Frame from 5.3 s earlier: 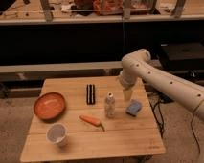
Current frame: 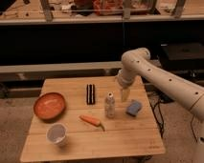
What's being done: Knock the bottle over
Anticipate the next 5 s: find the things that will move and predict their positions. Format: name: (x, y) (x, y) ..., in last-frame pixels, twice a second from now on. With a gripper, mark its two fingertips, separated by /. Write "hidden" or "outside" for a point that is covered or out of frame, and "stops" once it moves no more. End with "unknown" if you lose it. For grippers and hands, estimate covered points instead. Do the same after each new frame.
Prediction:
robot's right gripper: (122, 100)/(114, 81) (122, 100)/(114, 81) (121, 100)/(113, 82) (121, 100)/(113, 82) (121, 101)/(113, 82) (119, 99)/(113, 85) (117, 97)/(114, 88) (115, 93)/(115, 91) (114, 94)/(114, 92) stops

